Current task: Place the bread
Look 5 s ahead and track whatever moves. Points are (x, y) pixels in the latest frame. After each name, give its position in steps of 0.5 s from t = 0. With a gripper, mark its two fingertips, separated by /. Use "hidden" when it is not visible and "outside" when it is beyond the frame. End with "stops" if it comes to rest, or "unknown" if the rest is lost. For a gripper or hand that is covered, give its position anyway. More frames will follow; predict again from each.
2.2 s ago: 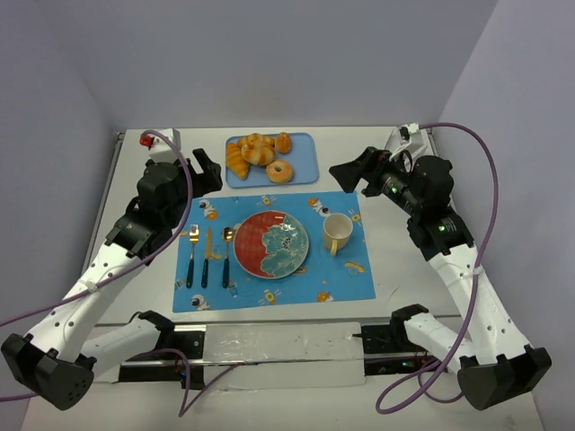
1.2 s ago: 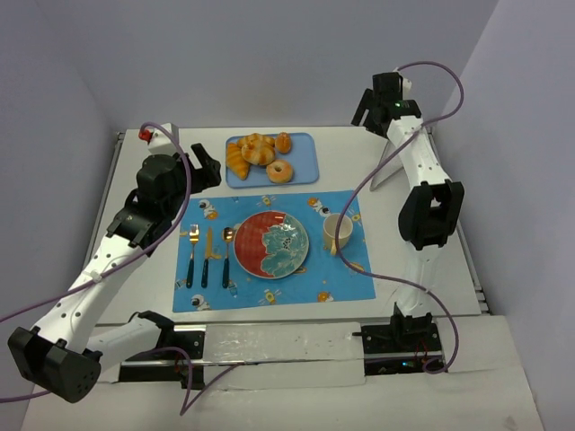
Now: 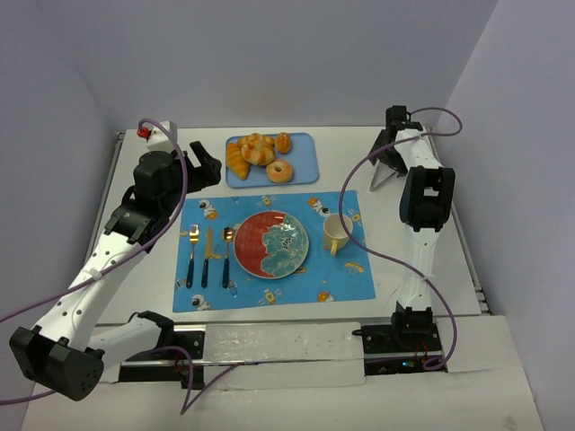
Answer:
metal tongs: (395, 163) (394, 164) (393, 165) (393, 159) (385, 143) (357, 137) (326, 148) (309, 165) (302, 173) (300, 177) (300, 180)
robot's right gripper: (375, 166)/(397, 176) (374, 169)/(395, 180) (379, 171)/(392, 178) (380, 177)/(390, 182) (377, 154)/(388, 160) (348, 142)/(360, 146) (320, 158)/(333, 160) (308, 174)/(321, 175) (300, 183)/(314, 183) (299, 183)/(312, 185) (300, 187)/(312, 190)

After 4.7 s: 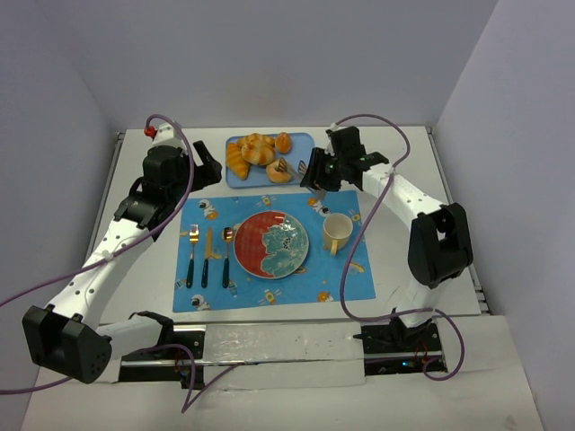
metal tongs: (301, 179) (299, 181) (299, 180) (304, 180) (309, 175) (308, 178) (293, 212) (295, 241) (296, 246) (298, 237) (312, 191)
ring-shaped bagel: (279, 171) (279, 171) (279, 170) (279, 170) (284, 165) (279, 167) (257, 201) (259, 233) (262, 238) stops
robot's right gripper: (301, 185)/(314, 188) (300, 187)/(312, 191) (300, 187)/(310, 191) (304, 188)/(310, 190) (312, 183)/(317, 186) (312, 185)/(318, 187) (294, 231)/(300, 231) (299, 252)/(306, 252) (298, 256)/(308, 255) (300, 251)/(311, 249) (312, 195)/(325, 197)

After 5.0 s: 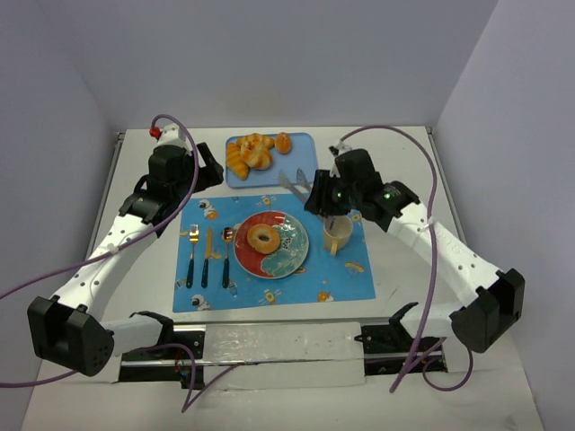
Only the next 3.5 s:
metal tongs: (307, 196) (361, 147) (397, 134) (402, 150) (400, 165) stops
robot's right gripper: (307, 207)/(319, 207) (358, 153)/(371, 158) (386, 144)/(397, 150) (391, 160)/(405, 167) (386, 168)/(404, 176) (382, 169)/(401, 177) (344, 135)/(371, 143) (294, 157)/(320, 156)

